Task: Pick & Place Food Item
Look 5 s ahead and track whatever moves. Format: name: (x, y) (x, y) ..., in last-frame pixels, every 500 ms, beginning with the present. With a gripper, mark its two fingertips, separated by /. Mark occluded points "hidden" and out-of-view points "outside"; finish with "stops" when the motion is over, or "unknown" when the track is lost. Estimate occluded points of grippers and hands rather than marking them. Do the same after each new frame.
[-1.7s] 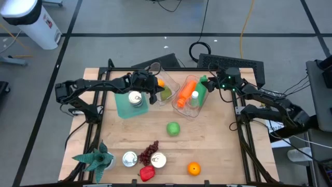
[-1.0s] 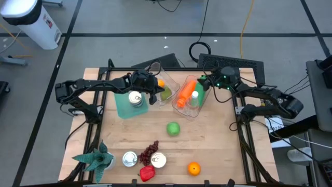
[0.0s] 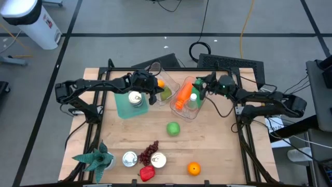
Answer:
robot's left gripper: (164, 90)/(164, 91) (164, 90)/(164, 91) (164, 90)/(164, 91) (164, 90)/(164, 90) (164, 90)/(164, 91) (163, 90)/(164, 91) (164, 91)/(164, 91) (163, 92)/(163, 93) (167, 93)/(167, 94) (161, 105)/(160, 106) (167, 105)/(167, 106)
robot's right gripper: (192, 83)/(196, 77) (196, 88)/(200, 82) (194, 94)/(197, 86) (194, 96)/(197, 88) (194, 96)/(198, 86) (200, 93)/(204, 82) (203, 69)/(204, 66) (206, 74)/(206, 74) (210, 78)/(210, 78) (205, 93)/(205, 93) (205, 94)/(205, 94)

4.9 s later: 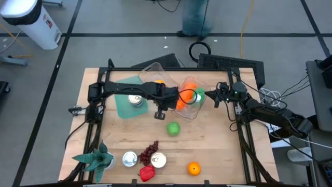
robot's left gripper: (166, 107)/(166, 108) (168, 104)/(167, 105) (169, 106)/(169, 107) (170, 104)/(169, 105) (169, 101)/(169, 102) (160, 112)/(160, 113) (167, 108)/(167, 108) (169, 103)/(169, 103) (171, 106)/(171, 106) (174, 109)/(174, 109) (177, 113)/(177, 113)
robot's right gripper: (205, 94)/(205, 94) (204, 94)/(204, 94) (203, 94)/(203, 94) (203, 94)/(203, 94) (204, 94)/(204, 94) (204, 92)/(204, 92) (206, 87)/(206, 87) (217, 100)/(217, 100) (210, 97)/(210, 97) (210, 94)/(210, 94) (211, 91)/(211, 91)

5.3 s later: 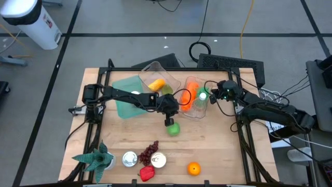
robot's left gripper: (178, 112)/(178, 112) (172, 110)/(172, 110) (175, 106)/(175, 106) (177, 108)/(177, 109) (179, 110)/(179, 110) (165, 108)/(165, 109) (148, 107)/(148, 107) (147, 106)/(147, 107) stops
robot's right gripper: (211, 90)/(211, 90) (208, 92)/(208, 92) (208, 100)/(208, 100) (210, 109)/(210, 109) (210, 110)/(210, 110) (210, 112)/(210, 112) (217, 101)/(217, 101) (188, 81)/(188, 81) (162, 94)/(161, 90) (164, 103)/(161, 96) (166, 102)/(165, 95)

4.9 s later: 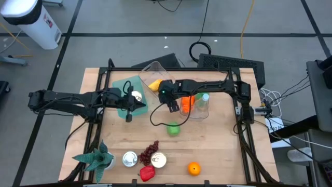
clear plastic container: (160, 83) (160, 83) (159, 83) (158, 84) (158, 85) (157, 86) (157, 86) (158, 86) (165, 86) stops
yellow mango: (157, 84) (157, 84) (156, 85) (156, 86) (155, 87) (155, 88) (155, 88) (157, 88) (167, 83) stops
robot's right gripper: (166, 102)/(164, 94) (164, 100)/(164, 97) (163, 101)/(163, 100) (159, 101)/(159, 101) (155, 103)/(155, 102) (163, 104)/(162, 99) (169, 102)/(169, 97) (168, 101)/(168, 99) (165, 102)/(165, 102) (166, 106)/(166, 105) (163, 106)/(163, 103)

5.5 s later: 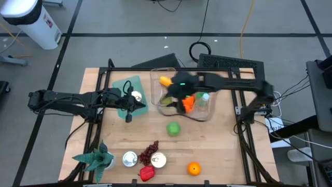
bunch of purple grapes: (148, 153) (148, 153) (148, 153) (148, 153) (148, 153) (148, 153) (148, 153) (148, 153) (148, 152) (147, 128) (151, 84)
robot's left gripper: (146, 106)/(145, 107) (146, 106)/(146, 106) (147, 103)/(147, 104) (148, 114)/(147, 115) (147, 138)/(147, 139) (149, 148)/(149, 156) (148, 146)/(149, 155) (148, 148)/(148, 152) (148, 148)/(148, 148) (148, 125)/(148, 125) (151, 82)/(151, 82)
robot's right gripper: (166, 106)/(165, 98) (202, 106)/(202, 106) (213, 112)/(213, 111) (212, 129)/(212, 129) stops

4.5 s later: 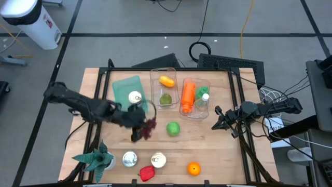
bunch of purple grapes: (147, 128) (151, 84) (155, 83) (158, 92) stops
robot's left gripper: (148, 125)/(148, 125) (151, 82)/(151, 82) (154, 82)/(154, 82) (159, 87)/(159, 87) (159, 90)/(159, 91) (154, 86)/(158, 92) (121, 91)/(122, 96) (132, 115)/(132, 116) (133, 114)/(133, 114) (137, 110)/(137, 110) (137, 112)/(137, 112)
robot's right gripper: (211, 130)/(211, 130) (211, 130)/(211, 130) (211, 130)/(211, 130) (211, 130)/(211, 130) (211, 130)/(211, 130) (211, 130)/(211, 130) (211, 130)/(211, 130) (210, 129)/(210, 129) (211, 128)/(211, 128) (211, 137)/(211, 137) (184, 165)/(184, 165)

